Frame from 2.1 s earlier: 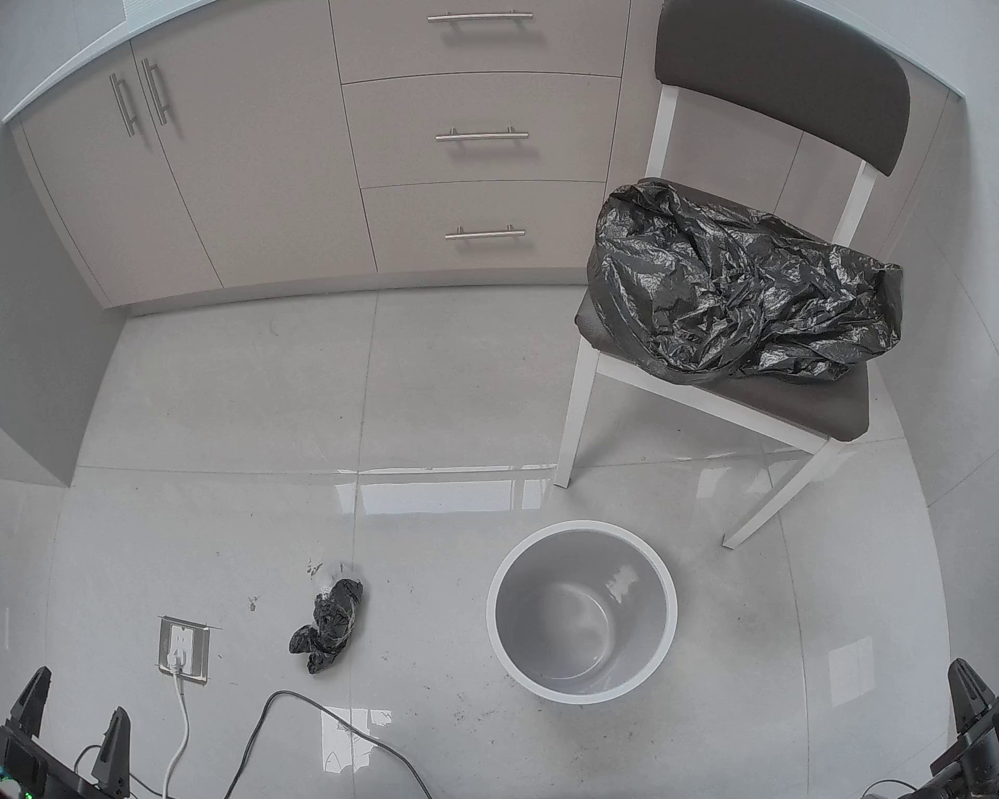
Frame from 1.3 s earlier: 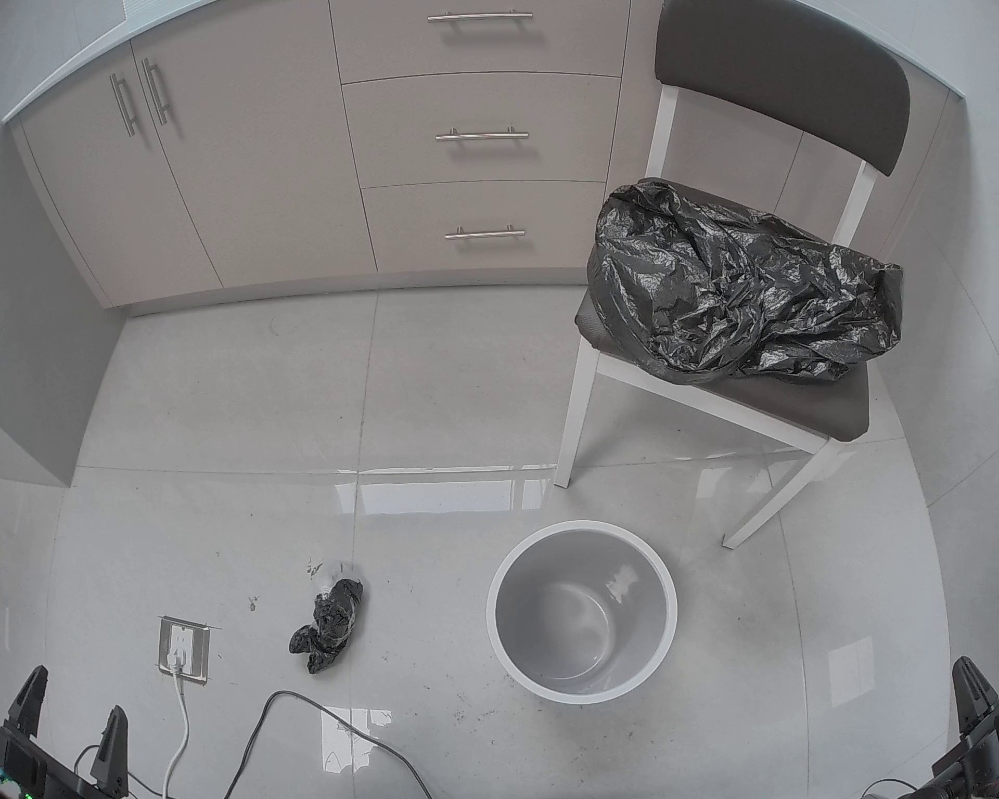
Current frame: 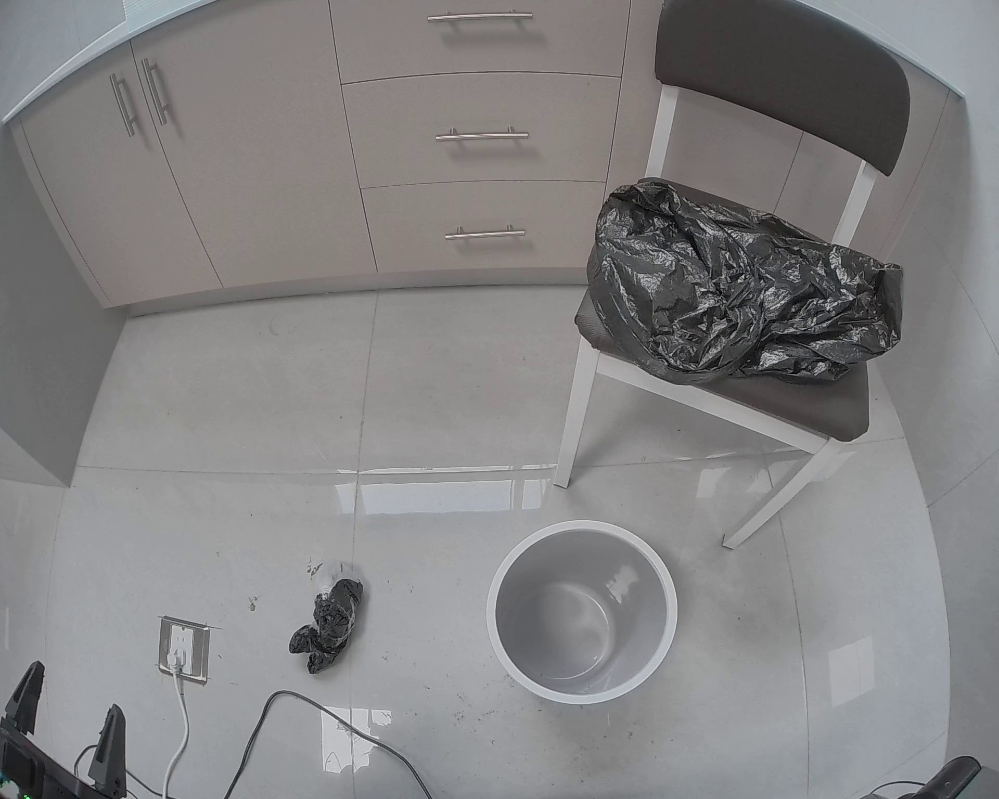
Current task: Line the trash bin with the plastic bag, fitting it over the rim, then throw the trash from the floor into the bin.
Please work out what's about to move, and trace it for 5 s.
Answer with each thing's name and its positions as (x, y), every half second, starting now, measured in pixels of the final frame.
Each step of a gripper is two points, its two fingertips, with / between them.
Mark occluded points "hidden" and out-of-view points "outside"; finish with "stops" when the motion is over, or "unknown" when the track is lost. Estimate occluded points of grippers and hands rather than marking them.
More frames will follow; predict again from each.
large black plastic bag: (737, 287) (737, 287) (737, 287) (737, 287) (737, 287) (737, 287) (737, 287) (737, 287) (737, 287) (735, 293) (715, 317)
robot's left gripper: (45, 667)/(118, 708) (45, 667)/(119, 709) (40, 664)/(112, 703) outside outside outside outside/(27, 530) outside/(30, 538) outside/(32, 559) outside/(23, 560) outside/(39, 572)
robot's right gripper: outside (874, 207)/(878, 209) (611, 279)/(617, 280) (605, 291)/(611, 291) (639, 302)/(735, 312) (654, 339)/(742, 374) (671, 353)/(749, 400) (670, 350)/(743, 401) (682, 344)/(749, 395) (715, 377)/(718, 379) (698, 397)/(701, 399)

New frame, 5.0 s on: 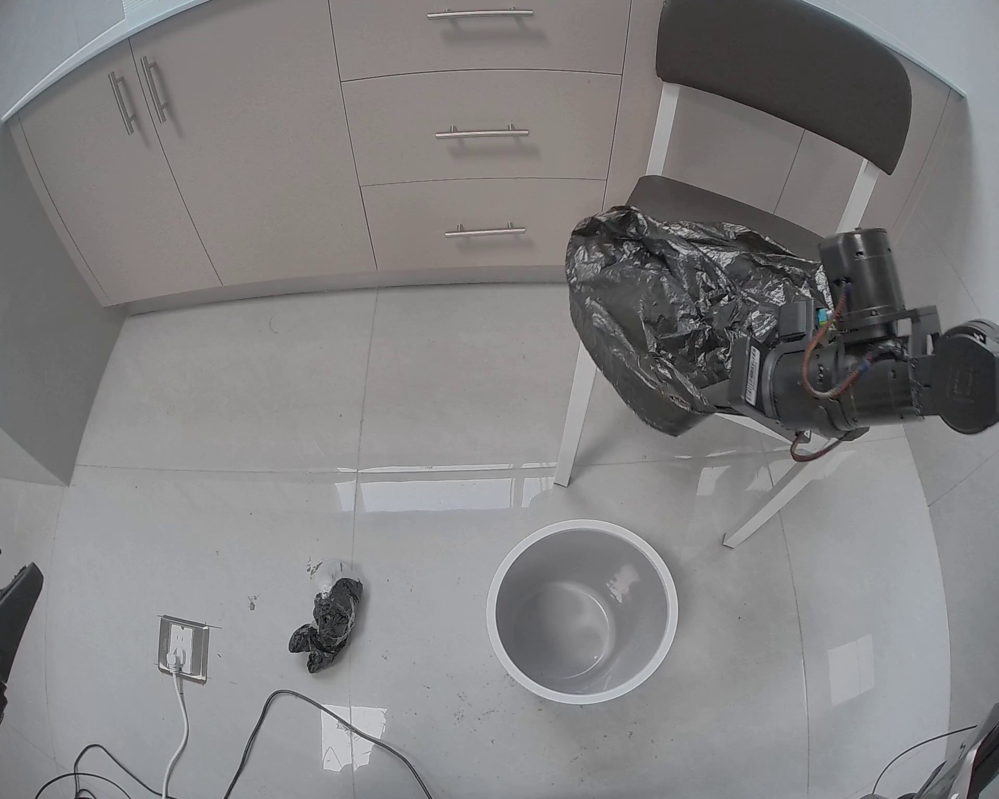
large black plastic bag: (713, 318) (736, 374) (759, 430) (776, 431) (774, 424) (770, 438) (776, 445) (782, 433) (796, 398) (805, 373) (803, 382)
robot's left gripper: (2, 549)/(41, 573) (77, 546)/(97, 550) (206, 451)/(251, 403) (330, 466)/(397, 432) (454, 490)/(525, 455) (496, 481)/(561, 436) (543, 511)/(614, 471) (572, 528)/(650, 488) (567, 535)/(644, 497) (566, 527)/(644, 487) (560, 502)/(631, 460)
robot's right gripper: (698, 400)/(701, 402) (735, 412)/(737, 412) (812, 440)/(813, 440) (878, 302)/(877, 304) (861, 273)/(860, 276) (904, 290)/(901, 293) (912, 283)/(908, 286) (887, 244)/(884, 248) (902, 187)/(899, 191) (912, 173)/(910, 178) (941, 191)/(938, 196)

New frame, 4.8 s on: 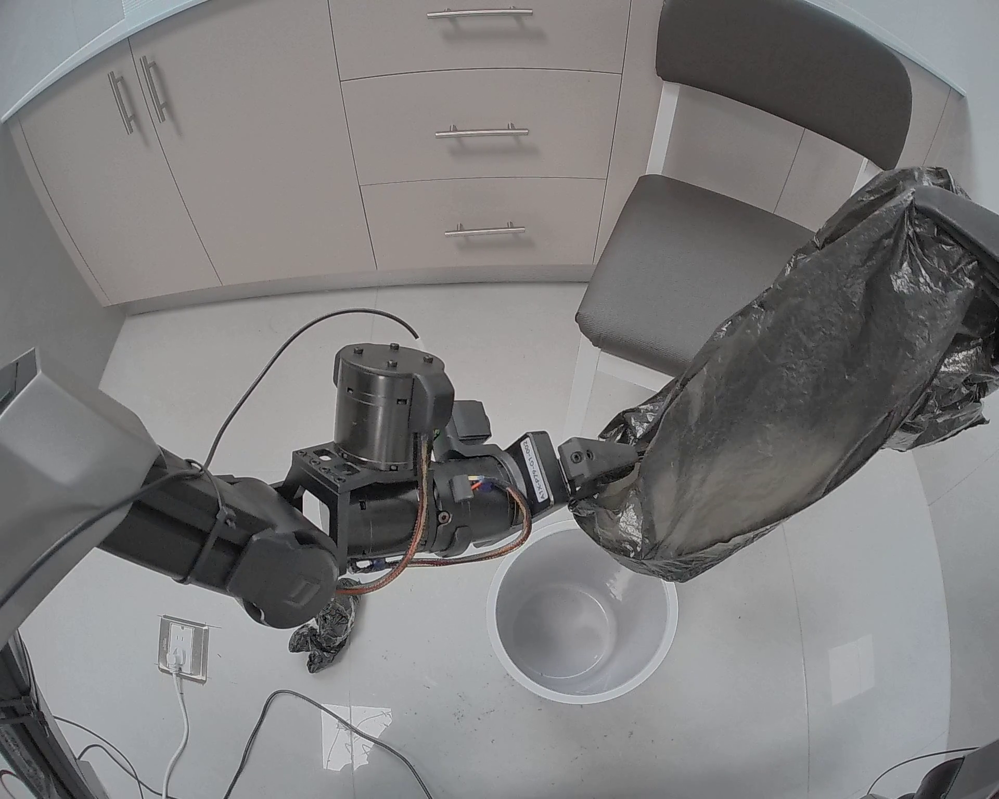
large black plastic bag: (801, 376) (807, 390) (801, 415) (738, 482) (645, 566) (589, 616) (561, 632) (550, 624) (578, 609) (624, 607) (606, 612)
robot's left gripper: (561, 502)/(633, 460) (563, 511)/(632, 470) (618, 493)/(622, 490) (620, 480)/(623, 477) (555, 514)/(558, 510) (533, 567)/(536, 564) (520, 586)/(523, 584) (511, 585)/(514, 583) (547, 568)/(550, 566) (629, 588)/(633, 587) (587, 608)/(590, 607)
robot's right gripper: (924, 191)/(920, 196) (950, 187)/(946, 192) (950, 186)/(946, 191) (902, 292)/(899, 296) (763, 468)/(764, 469) (694, 544)/(696, 544) (655, 564)/(657, 564) (629, 561)/(631, 561) (650, 546)/(652, 546) (711, 540)/(713, 540) (701, 551)/(703, 551)

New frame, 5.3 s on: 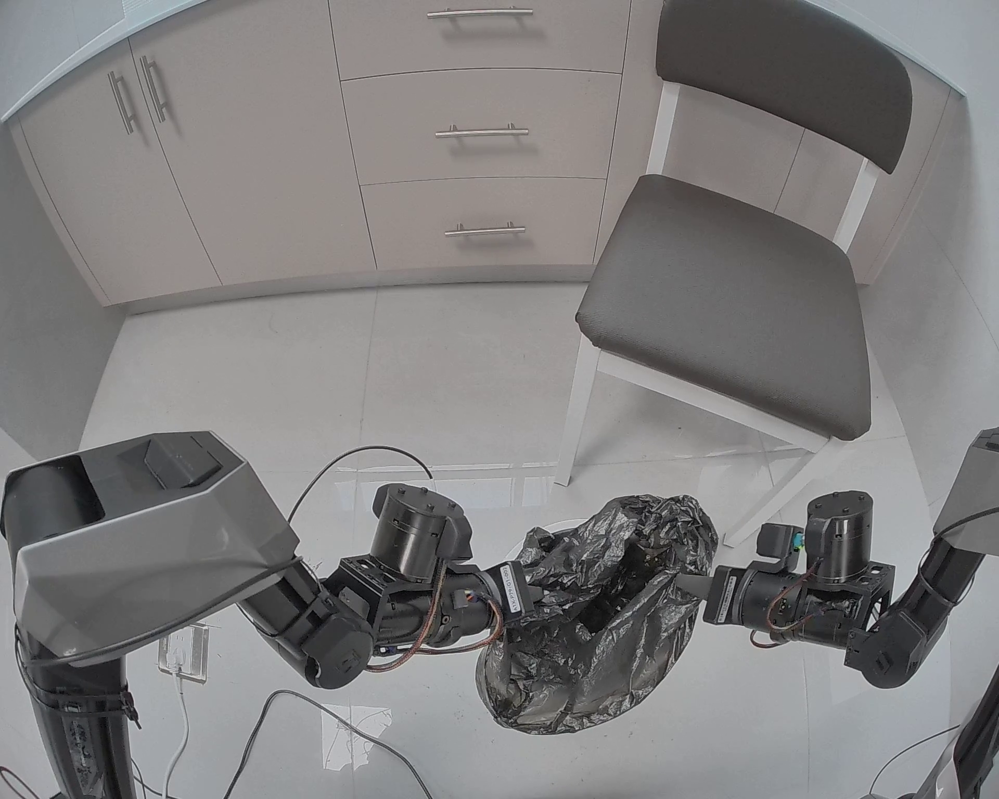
robot's left gripper: (537, 597)/(540, 596) (517, 565)/(520, 564) (499, 554)/(502, 553) (500, 573)/(504, 573) (500, 577)/(503, 576) (501, 576)/(504, 575) (502, 574)/(506, 574) (504, 569)/(507, 568) (503, 575)/(506, 574) (507, 571)/(510, 571) (509, 568)/(512, 567)
robot's right gripper: (679, 577)/(681, 578) (667, 566)/(669, 566) (679, 578)/(682, 578) (691, 610)/(694, 609) (699, 654)/(702, 653) (684, 666)/(718, 650) (667, 660)/(732, 629) (628, 586)/(697, 555) (607, 547)/(676, 519) (611, 548)/(682, 522) (614, 538)/(684, 515)

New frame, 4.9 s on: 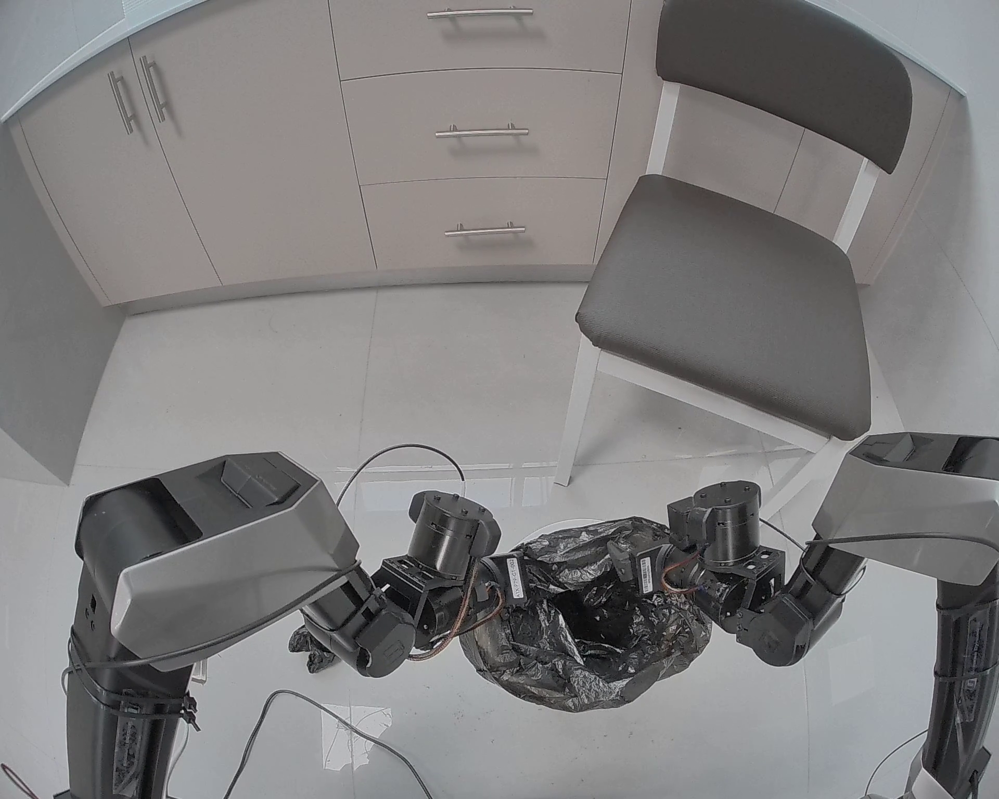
robot's left gripper: (508, 568)/(511, 568) (511, 567)/(514, 566) (514, 565)/(517, 564) (480, 571)/(544, 567) (473, 556)/(547, 551) (487, 561)/(563, 564) (456, 562)/(532, 577) (447, 547)/(526, 558) (427, 543)/(504, 552) (409, 540)/(481, 545) (425, 555)/(496, 562)
robot's right gripper: (614, 542)/(685, 518) (609, 526)/(679, 506) (602, 518)/(671, 501) (602, 517)/(671, 502) (601, 520)/(670, 506) (604, 519)/(673, 506) (608, 515)/(677, 501) (612, 510)/(682, 497) (613, 510)/(683, 497) (615, 514)/(684, 500) (640, 514)/(706, 503)

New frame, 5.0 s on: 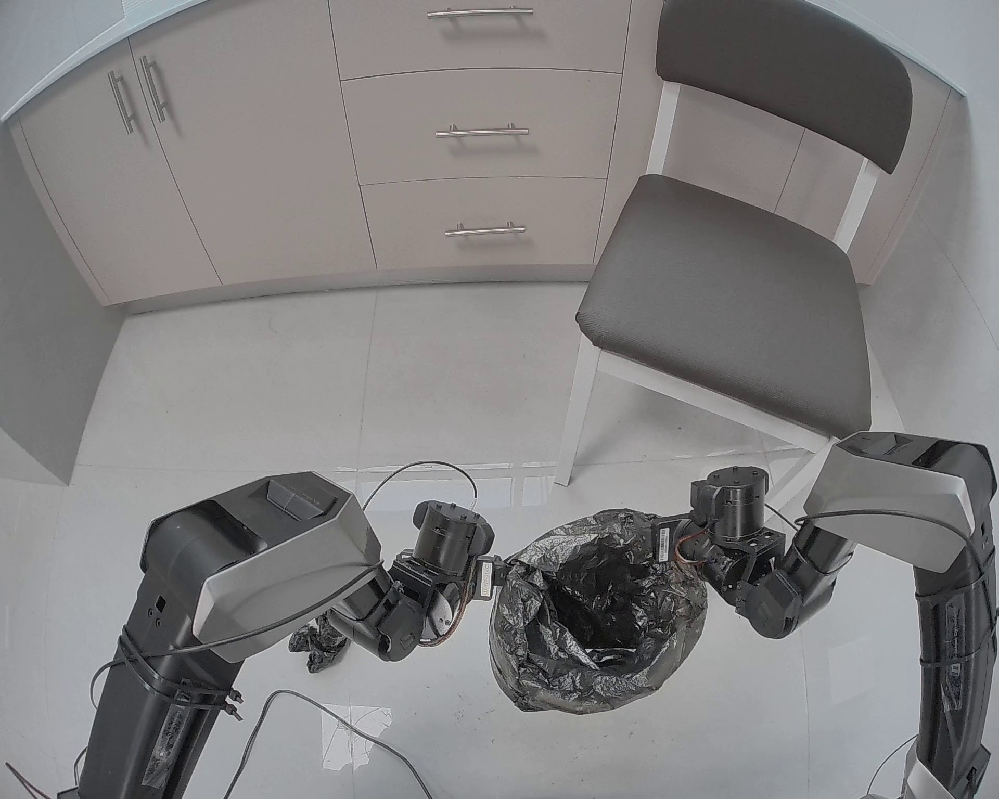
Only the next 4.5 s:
robot's left gripper: (425, 555)/(496, 562) (427, 558)/(499, 564) (426, 555)/(498, 561) (426, 553)/(499, 559) (425, 554)/(498, 559) (450, 546)/(527, 549) (483, 574)/(560, 583) (455, 586)/(527, 596) (470, 577)/(545, 584) (518, 524)/(606, 535)
robot's right gripper: (640, 514)/(706, 503) (666, 543)/(733, 529) (682, 550)/(747, 538) (694, 551)/(757, 540) (697, 566)/(758, 553) (690, 542)/(755, 526) (651, 568)/(718, 545) (668, 577)/(732, 559) (669, 576)/(735, 556) (665, 575)/(734, 547)

